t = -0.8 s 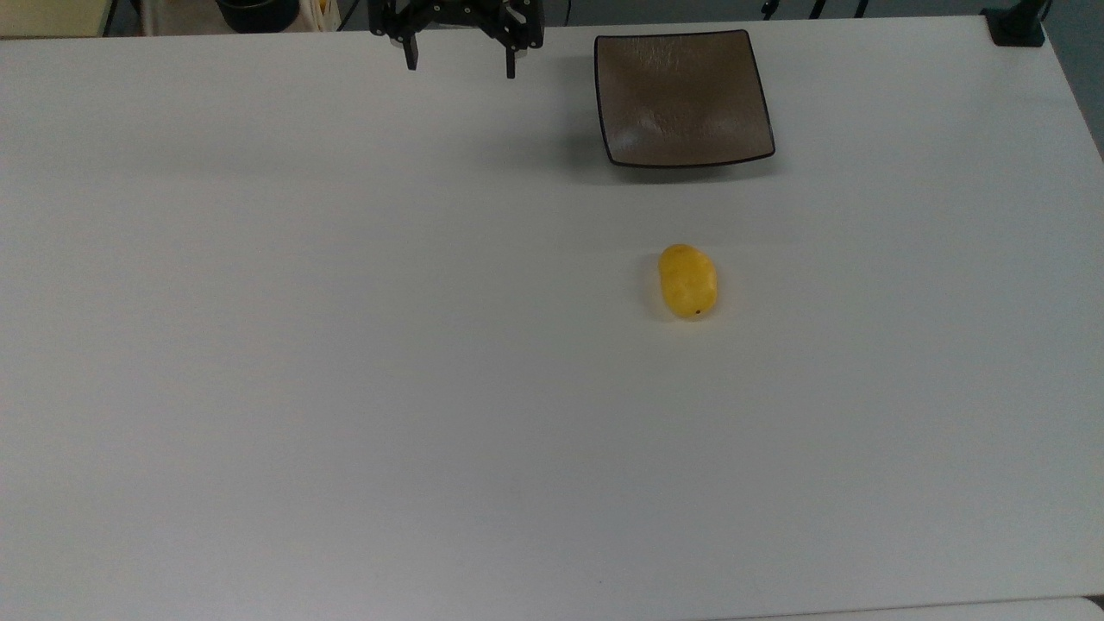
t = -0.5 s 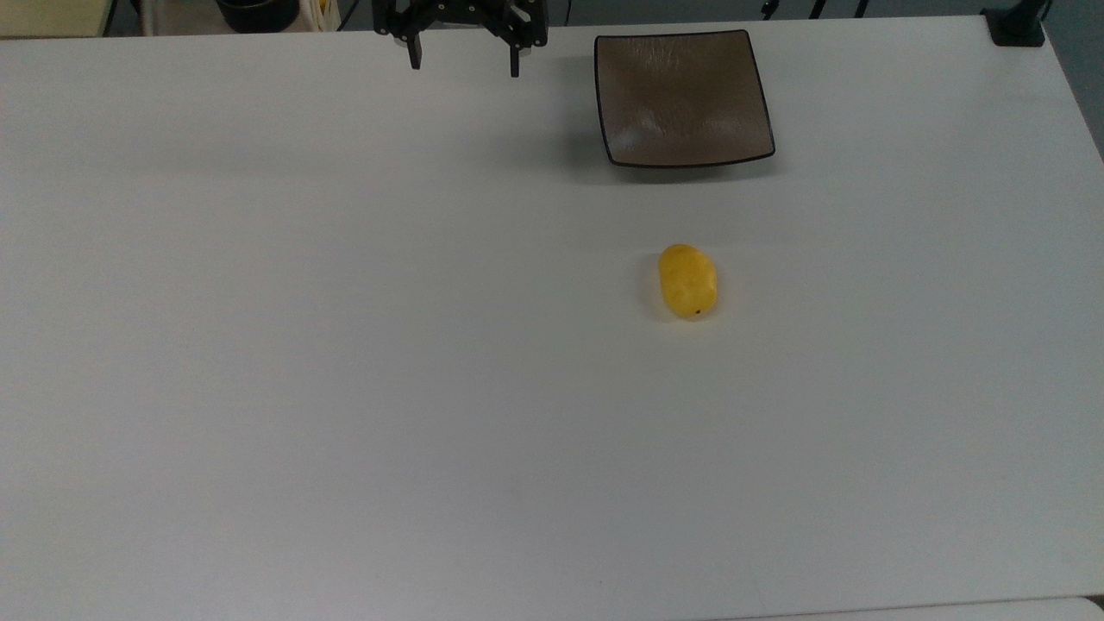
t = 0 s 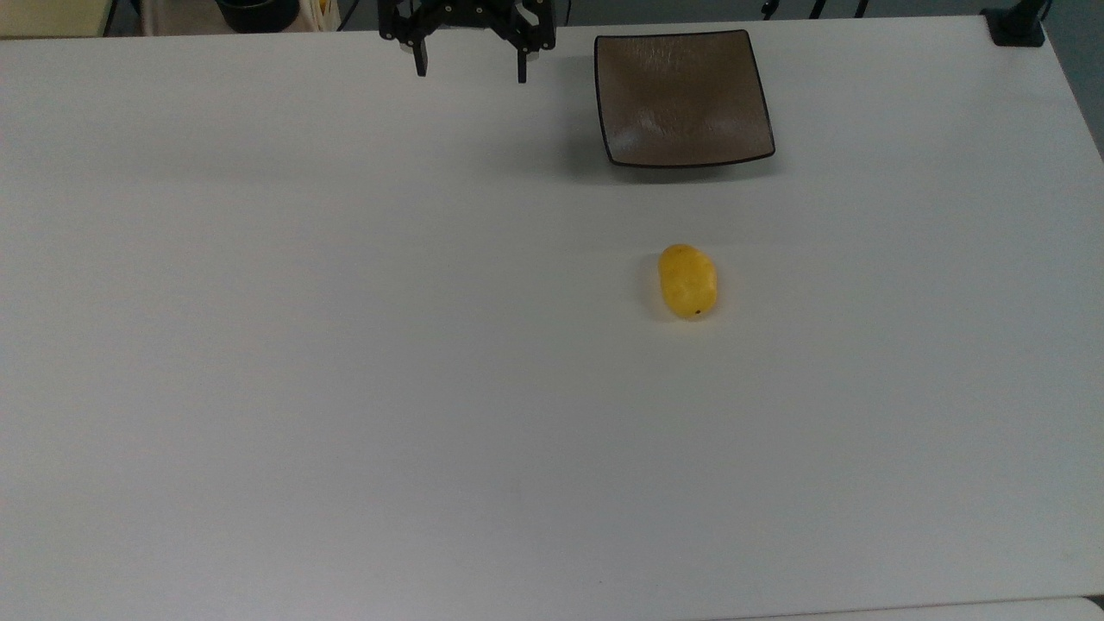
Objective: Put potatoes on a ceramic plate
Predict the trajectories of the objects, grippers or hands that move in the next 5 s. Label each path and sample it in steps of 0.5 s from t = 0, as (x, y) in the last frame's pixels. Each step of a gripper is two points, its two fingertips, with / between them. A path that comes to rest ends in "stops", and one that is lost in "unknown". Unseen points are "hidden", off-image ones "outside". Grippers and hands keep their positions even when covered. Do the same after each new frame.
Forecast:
gripper: (428, 69)/(518, 75) (455, 86)/(545, 89) (503, 137)/(591, 134) (552, 173)/(637, 171) (589, 212)/(671, 207) (631, 238)/(710, 229) (651, 253)/(726, 244) (659, 268)/(732, 261) (661, 282)/(728, 275) (672, 285)/(722, 280) (674, 277)/(727, 272)

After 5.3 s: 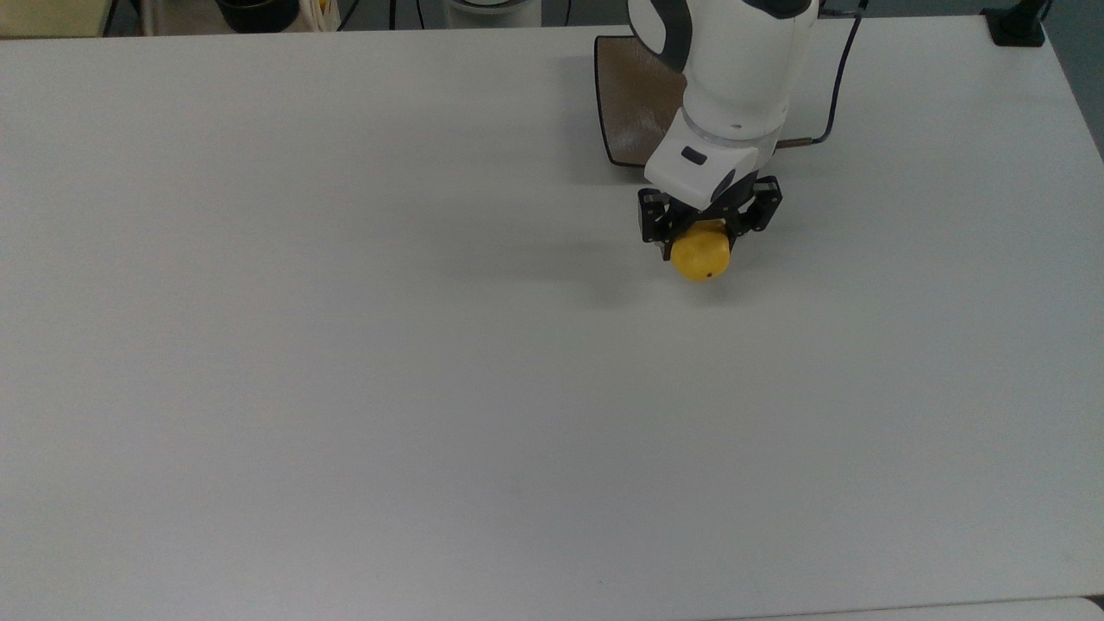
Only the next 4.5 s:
yellow potato: (700, 248) (701, 187) (688, 126) (688, 96) (729, 68) (678, 105) stops
gripper: (671, 249)/(725, 244) (671, 188)/(723, 181) (657, 123)/(707, 113) (651, 102)/(700, 90) (645, 101)/(706, 86) (643, 96)/(710, 80) (604, 55)/(679, 45) (482, 24)/(573, 28) (409, 37)/(498, 48) (389, 65)/(474, 77)

